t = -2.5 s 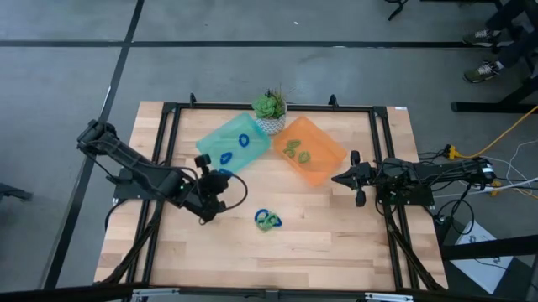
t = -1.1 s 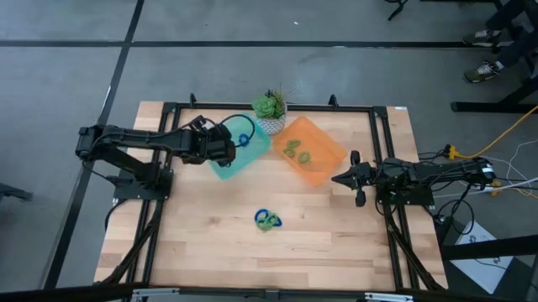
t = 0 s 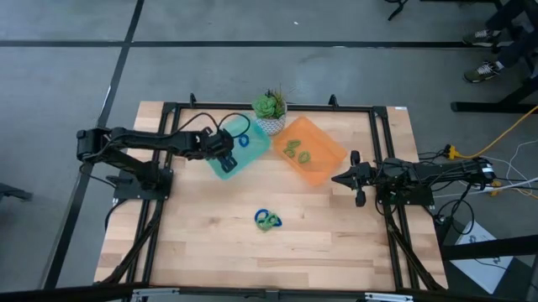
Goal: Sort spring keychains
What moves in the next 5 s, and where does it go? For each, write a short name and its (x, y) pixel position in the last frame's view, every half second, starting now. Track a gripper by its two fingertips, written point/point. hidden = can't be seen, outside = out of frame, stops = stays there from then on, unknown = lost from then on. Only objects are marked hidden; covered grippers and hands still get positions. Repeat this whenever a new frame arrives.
robot's left gripper: (228, 149)/(228, 149) (228, 148)/(230, 152) (243, 147)/(247, 153) (264, 175)/(264, 183) (259, 203)/(258, 212) (261, 216)/(259, 225) (270, 216)/(268, 224) (266, 220)/(264, 228) (268, 214)/(265, 221) (269, 224)/(264, 229) (274, 223)/(268, 226)

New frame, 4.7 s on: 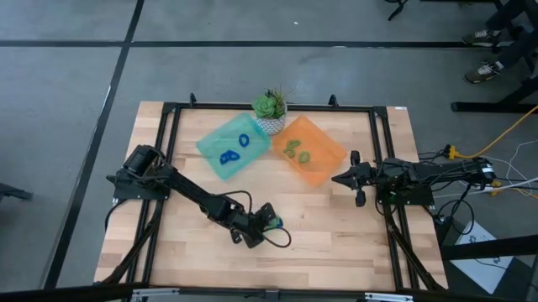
green spring keychain: (274, 221) (275, 219) (276, 217) (275, 216) (275, 214) (273, 211) (269, 210) (268, 202) (275, 183) (283, 169) (289, 161)
robot's left gripper: (270, 225)/(264, 229) (276, 222)/(270, 225) (277, 223)/(272, 226) (275, 224)/(274, 224) (277, 221)/(276, 223) (275, 216)/(275, 218) (270, 214)/(270, 215) (271, 207)/(271, 209) (277, 185)/(277, 186) (287, 171)/(287, 172) (297, 162)/(296, 163)

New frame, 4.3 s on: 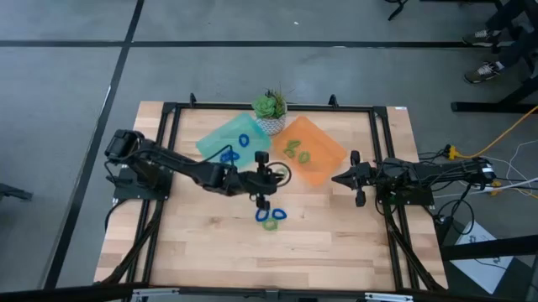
green spring keychain: (281, 173) (287, 164) (293, 155) (298, 147) (301, 146) (301, 150) stops
robot's left gripper: (284, 176)/(284, 177) (293, 165)/(293, 166) (297, 151)/(297, 152) (302, 149)/(301, 151) (303, 146)/(303, 147) (300, 139)/(301, 145) (303, 147)/(305, 156) (307, 167)/(307, 178) (301, 203)/(298, 215) (284, 230)/(278, 242) (267, 248)/(260, 259)

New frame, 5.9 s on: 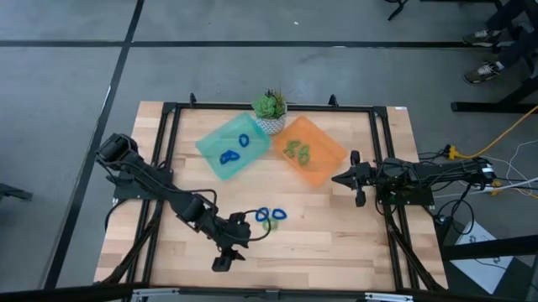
blue spring keychain: (262, 215) (262, 215) (262, 215) (262, 215) (262, 215) hidden hidden hidden hidden (252, 232) (252, 230)
robot's left gripper: (247, 249)/(244, 260) (240, 241)/(238, 253) (247, 220)/(245, 231) (255, 214)/(252, 223) (260, 217)/(254, 224) (259, 218)/(254, 224) (258, 219)/(256, 222) (255, 225)/(254, 226) (253, 234)/(253, 235) stops

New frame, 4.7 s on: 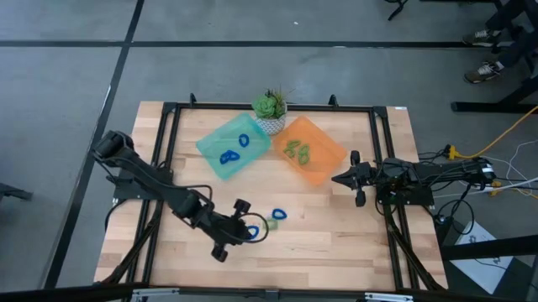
blue spring keychain: (252, 232) (251, 228) (248, 214) (244, 197) (239, 181) (237, 173) (234, 162) (229, 151) hidden hidden hidden
robot's left gripper: (251, 236)/(251, 237) (251, 231)/(251, 233) (250, 218)/(250, 220) (244, 203)/(244, 205) (240, 182)/(240, 184) (238, 172)/(239, 173) (237, 166)/(238, 168) (232, 154)/(233, 156) (229, 142)/(230, 143) (231, 149)/(231, 150) (230, 148)/(231, 150)

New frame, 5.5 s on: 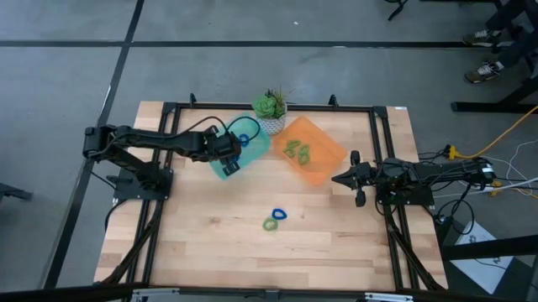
robot's left gripper: (229, 147)/(232, 152) (228, 143)/(233, 151) (234, 146)/(238, 154) (240, 156)/(243, 165) (245, 175)/(246, 185) (256, 195)/(255, 204) (268, 201)/(266, 210) (265, 206)/(264, 215) (265, 210)/(264, 218) (268, 218)/(267, 226) (270, 217)/(269, 221)

